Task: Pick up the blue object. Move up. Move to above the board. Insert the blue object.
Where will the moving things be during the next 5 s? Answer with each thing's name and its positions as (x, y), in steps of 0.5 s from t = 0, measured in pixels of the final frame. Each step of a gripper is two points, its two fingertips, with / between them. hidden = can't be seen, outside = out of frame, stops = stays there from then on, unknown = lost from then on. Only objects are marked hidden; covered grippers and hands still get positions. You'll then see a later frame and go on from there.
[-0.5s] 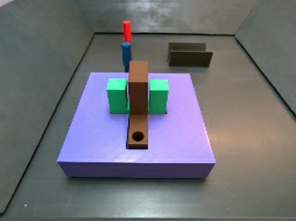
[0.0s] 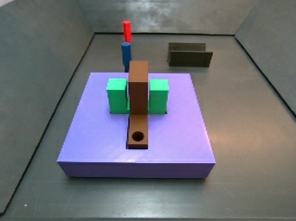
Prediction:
blue cylindrical peg: (127, 58) (127, 58) (127, 58) (127, 58) (125, 58) (125, 59) (124, 58) (124, 53) (125, 40) (123, 10) (122, 0)
gripper: outside (156, 13)/(122, 13) (151, 36)/(116, 36) (144, 49)/(111, 49) (141, 54)/(108, 54) (132, 54)/(118, 53) (132, 54)/(117, 54) (131, 52)/(116, 52) (133, 34)/(117, 33) outside outside

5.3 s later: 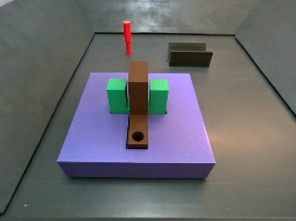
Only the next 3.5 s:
blue cylindrical peg: hidden hidden (133, 14) (132, 63) (132, 90) (132, 103) (135, 113) (138, 123)
gripper: outside outside outside (150, 52)/(116, 51) (146, 83)/(115, 82) (149, 97)/(120, 96) (152, 106)/(125, 103) (151, 122)/(125, 120)

